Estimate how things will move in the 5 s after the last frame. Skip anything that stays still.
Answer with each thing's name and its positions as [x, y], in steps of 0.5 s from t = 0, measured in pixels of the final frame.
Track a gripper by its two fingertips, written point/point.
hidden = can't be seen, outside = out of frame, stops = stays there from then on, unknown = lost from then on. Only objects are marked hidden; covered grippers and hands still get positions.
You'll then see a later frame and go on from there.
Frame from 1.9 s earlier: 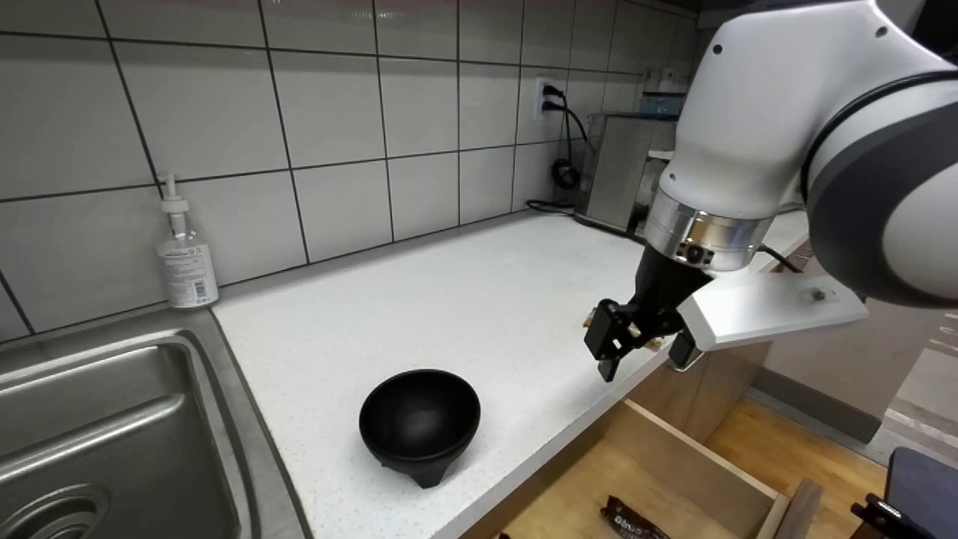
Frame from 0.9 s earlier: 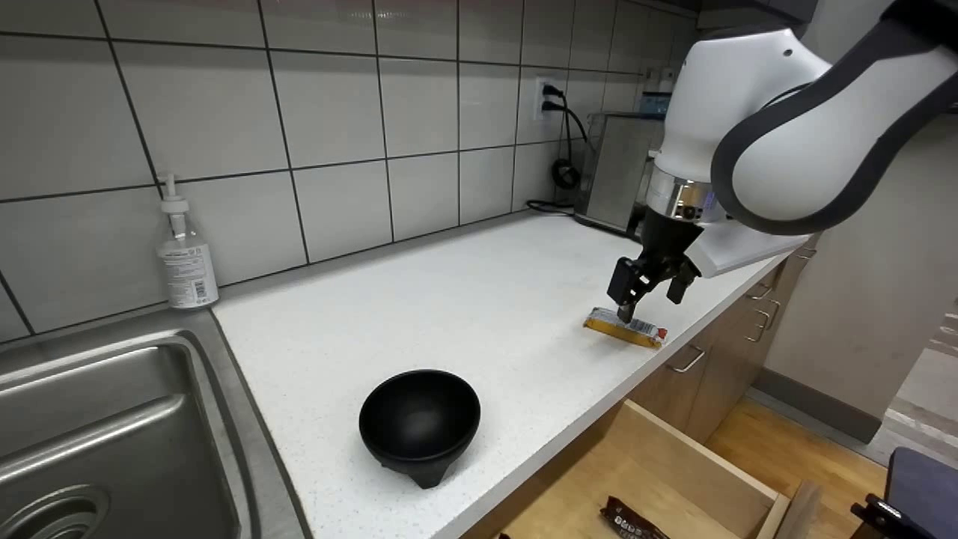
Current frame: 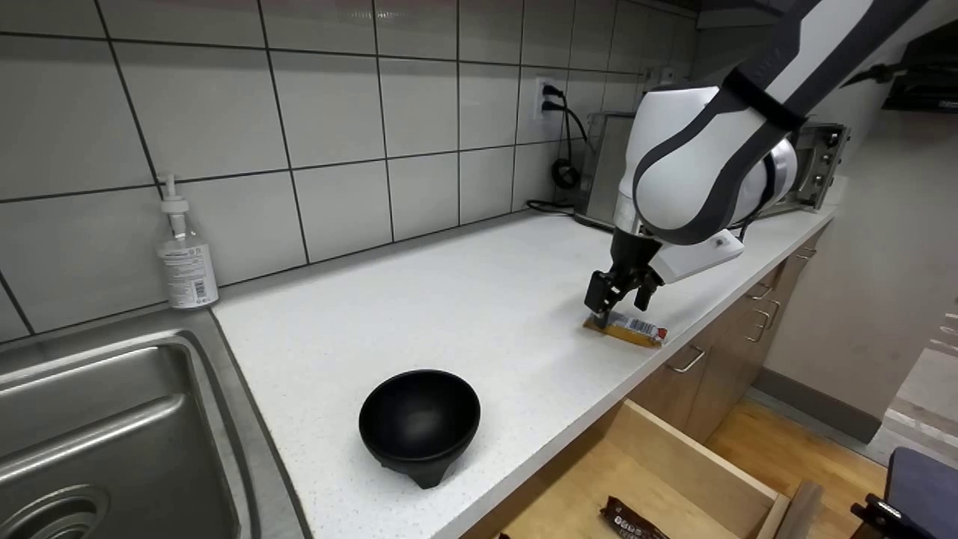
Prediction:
yellow snack bar: [624, 328] [626, 327] [629, 326] [627, 319] [642, 338] [669, 387] [697, 435] [716, 477] [702, 497] [691, 510] [689, 512]
gripper: [638, 308]/[602, 327] [622, 315]/[596, 332] [613, 313]/[598, 323] [610, 304]/[595, 313] [624, 322]/[607, 332] [647, 352]/[627, 363] [674, 401]/[651, 414] [686, 444]/[662, 458] [677, 464]/[651, 477] [678, 471]/[639, 491] [681, 467]/[636, 502]

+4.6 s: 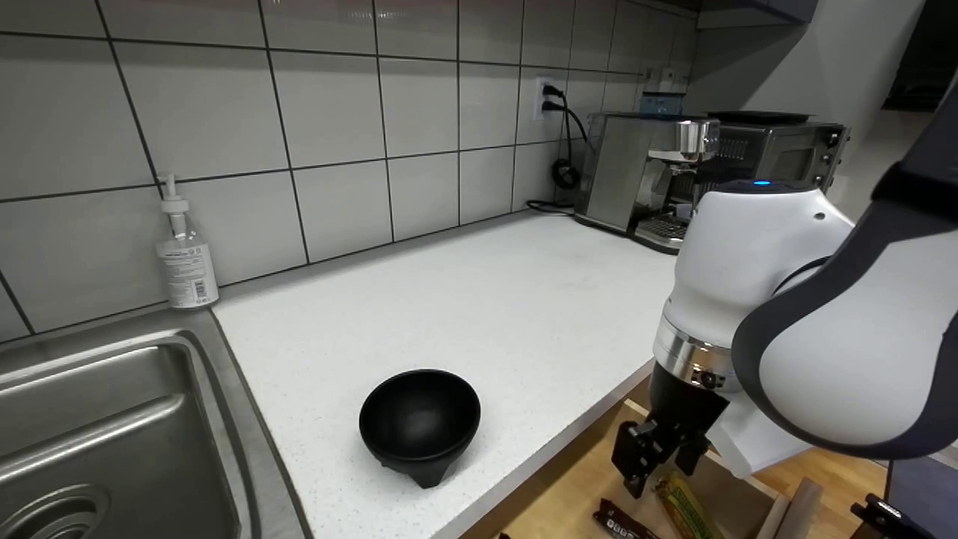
yellow snack bar: [689, 512] [689, 512] [689, 512] [689, 512] [689, 512] [689, 512] [689, 512] [689, 512] [689, 512] [684, 509] [663, 494]
wooden drawer: [636, 506] [636, 506] [636, 506] [636, 506] [636, 506] [636, 506] [636, 506] [636, 506] [636, 506] [632, 505] [615, 500]
dark brown chocolate bar: [636, 533] [636, 533] [636, 533] [636, 533] [636, 533] [636, 533] [636, 533] [636, 533] [636, 533] [633, 531] [618, 520]
gripper: [679, 468]/[635, 491] [683, 472]/[640, 510] [702, 486]/[675, 537] [708, 477]/[688, 533] [722, 486]/outside [758, 526]/outside outside outside outside outside outside

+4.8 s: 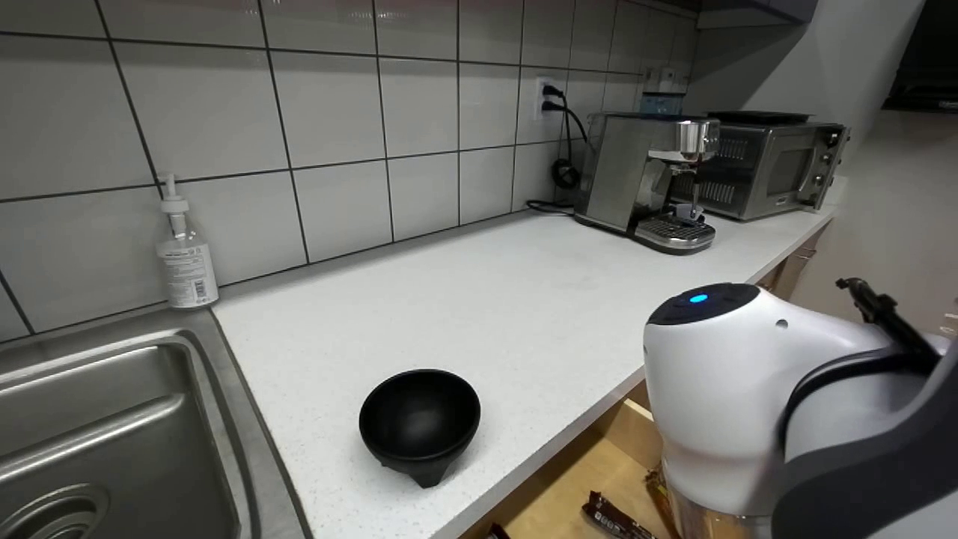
yellow snack bar: [675, 503] [644, 479] [630, 470] [625, 466] [616, 462] hidden hidden hidden hidden hidden hidden
wooden drawer: [626, 503] [599, 495] [587, 491] [581, 490] [570, 487] [544, 483] [527, 481] [519, 479] stops
dark brown chocolate bar: [627, 527] [603, 509] [591, 500] [586, 496] [575, 485] [550, 464] hidden hidden hidden hidden hidden
gripper: outside outside outside outside [655, 531]/outside [627, 502]/outside [604, 481]/[573, 532] [585, 467]/[559, 519] [581, 471]/[560, 528] [566, 486]/outside [567, 481]/outside

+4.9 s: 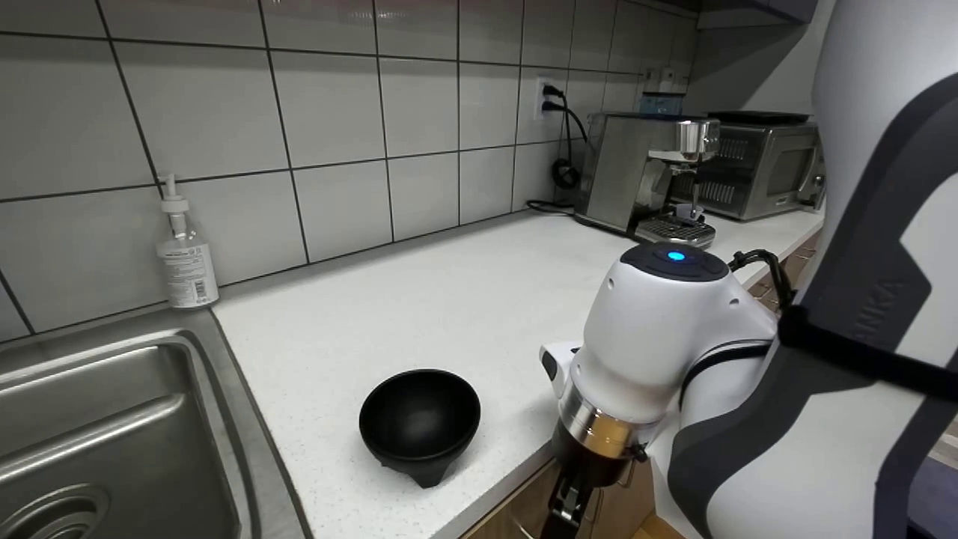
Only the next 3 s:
gripper: [567, 482]/outside [571, 466]/[554, 533] [573, 443]/[557, 512] [575, 436]/[555, 504] [567, 387]/[538, 443] [564, 330]/[528, 371] [564, 320]/[527, 359]

